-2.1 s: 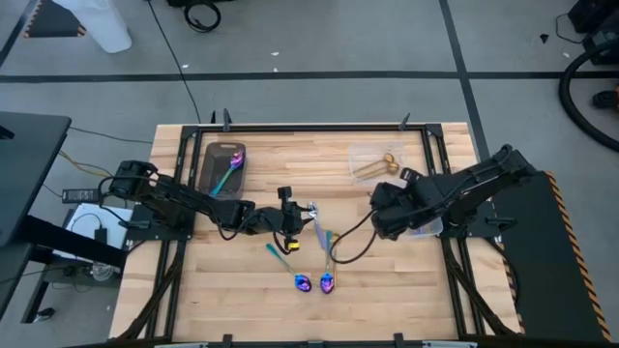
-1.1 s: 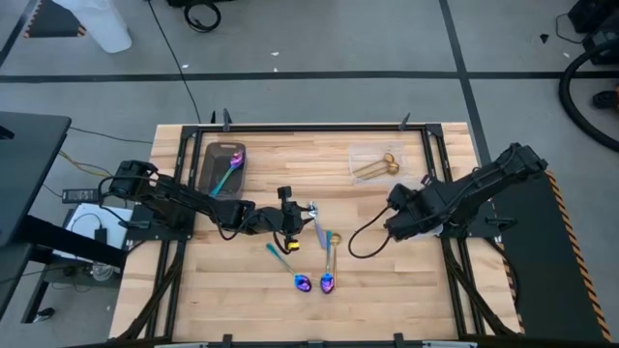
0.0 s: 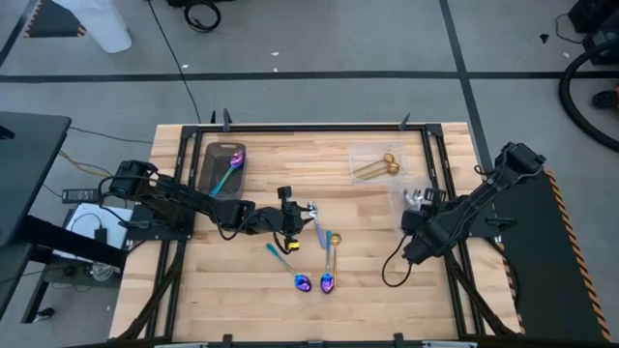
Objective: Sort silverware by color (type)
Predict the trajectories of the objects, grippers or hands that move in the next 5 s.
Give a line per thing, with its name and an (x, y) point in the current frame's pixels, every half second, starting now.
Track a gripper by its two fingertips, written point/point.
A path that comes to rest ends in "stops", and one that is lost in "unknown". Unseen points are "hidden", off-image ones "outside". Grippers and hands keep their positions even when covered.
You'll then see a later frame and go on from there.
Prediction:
robot's left gripper: (313, 210)/(314, 218) (313, 211)/(314, 219) (313, 211)/(314, 219) (314, 241)/(312, 248) (313, 247)/(310, 254) (313, 246)/(310, 254) (304, 244)/(301, 251) (302, 239)/(300, 246) (297, 240)/(295, 248) (290, 239)/(288, 246) (273, 240)/(272, 247)
robot's right gripper: (424, 213)/(424, 210) (431, 223)/(433, 213) (425, 232)/(428, 222) (384, 237)/(388, 228) (363, 245)/(367, 236) (349, 247)/(354, 239) (335, 249)/(340, 241) (328, 246)/(333, 238) (314, 258)/(319, 249) (311, 254)/(316, 246) (314, 252)/(320, 244)

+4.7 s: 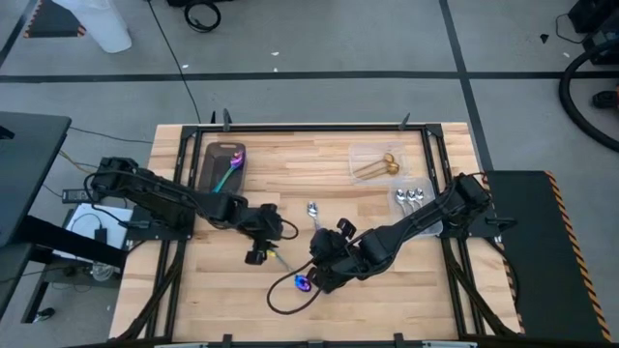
iridescent spoon with teal handle: (290, 269) (290, 269) (290, 269) (290, 269) (289, 269) (289, 268) (287, 266) (286, 264) (284, 260) (280, 253) (274, 245)
robot's left gripper: (281, 240)/(280, 247) (274, 240)/(272, 248) (283, 251)/(281, 258) (286, 263)/(283, 270) (293, 263)/(290, 270) (292, 264)/(288, 270) (287, 267)/(287, 267) (287, 265)/(286, 265) (286, 260)/(286, 261) (283, 253)/(282, 254) (277, 245)/(277, 246)
robot's right gripper: (311, 252)/(317, 243) (317, 256)/(323, 246) (324, 262)/(330, 251) (337, 262)/(342, 250) stops

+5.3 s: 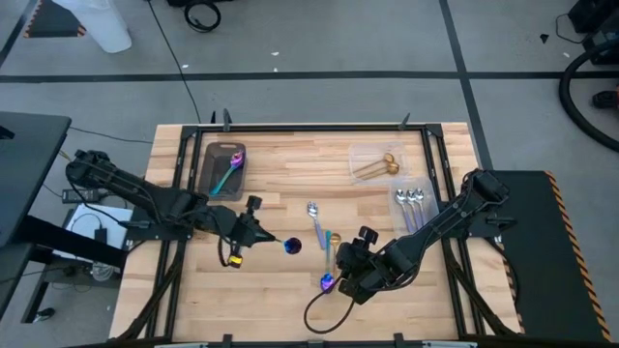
iridescent spoon with teal handle: (271, 240) (260, 217) (252, 185) (250, 166) (245, 164) (239, 163) (231, 163) (228, 163) (226, 166) stops
robot's left gripper: (275, 239)/(274, 240) (263, 217)/(263, 218) (257, 184)/(257, 185) (251, 165)/(251, 166) (246, 162)/(247, 163) (239, 162)/(240, 162) (227, 162)/(228, 163) (226, 163)/(226, 163) (224, 165)/(224, 165) (223, 167)/(223, 167) (227, 172)/(228, 173)
robot's right gripper: (338, 264)/(344, 251) (336, 261)/(341, 248) (334, 248)/(338, 234) (328, 212)/(333, 198) (325, 199)/(331, 185) stops

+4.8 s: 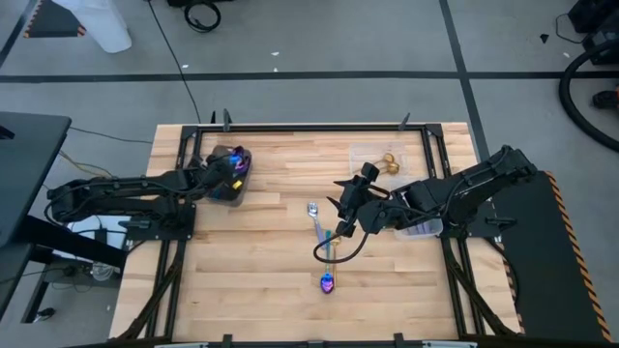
robot's left gripper: (225, 170)/(226, 171) (228, 173)/(229, 174) (227, 172)/(232, 177) (229, 169)/(236, 175) (238, 163)/(244, 169) (251, 171)/(256, 178) (267, 174)/(272, 182) (275, 180)/(277, 189) stops
robot's right gripper: (328, 197)/(334, 183) (328, 197)/(334, 183) (328, 197)/(334, 183) (328, 197)/(334, 183) (328, 197)/(334, 183) (328, 197)/(334, 183) (326, 197)/(333, 183) (307, 209)/(313, 196) (302, 210)/(309, 198) (302, 211)/(310, 199) (311, 212)/(319, 202)

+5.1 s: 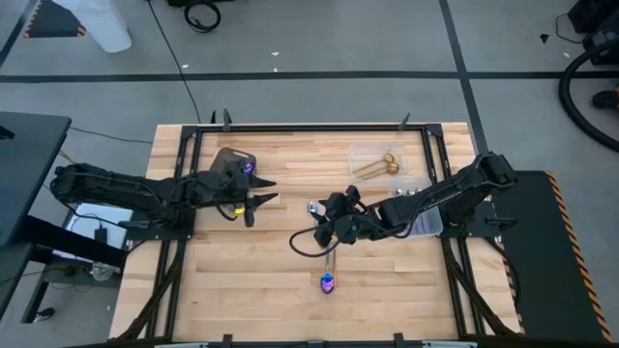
silver spoon with lavender handle: (317, 225) (317, 225) (317, 225) (317, 225) (317, 225) (319, 225) (320, 224) (321, 224) (320, 223) (320, 221) (326, 216)
robot's right gripper: (311, 212)/(319, 202) (313, 209)/(321, 200) (308, 218)/(316, 209) (309, 224)/(316, 216) (312, 226)/(319, 218) (314, 226)/(320, 219) (315, 228)/(322, 220) (317, 228)/(323, 221) (319, 226)/(323, 223) (319, 226)/(320, 224) (317, 216)/(319, 214)

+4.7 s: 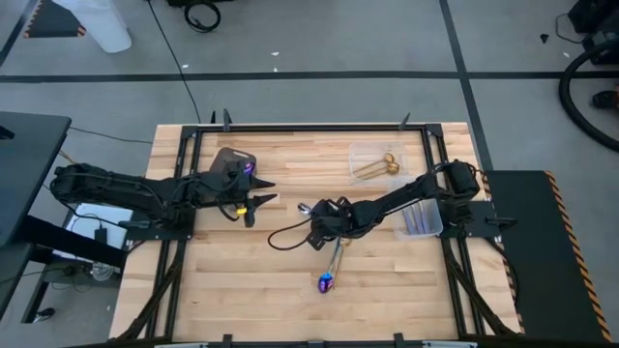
silver spoon with lavender handle: (319, 219) (331, 214) (343, 209) (355, 204) hidden hidden hidden hidden hidden hidden hidden
robot's right gripper: (318, 223)/(319, 221) (320, 215)/(322, 213) (331, 215)/(333, 213) (355, 207)/(357, 205) (370, 206)/(372, 203) (389, 200)/(392, 198) (399, 198)/(401, 196) (399, 198)/(402, 196) (415, 201)/(417, 199) (416, 205)/(419, 203) (416, 208)/(419, 207)

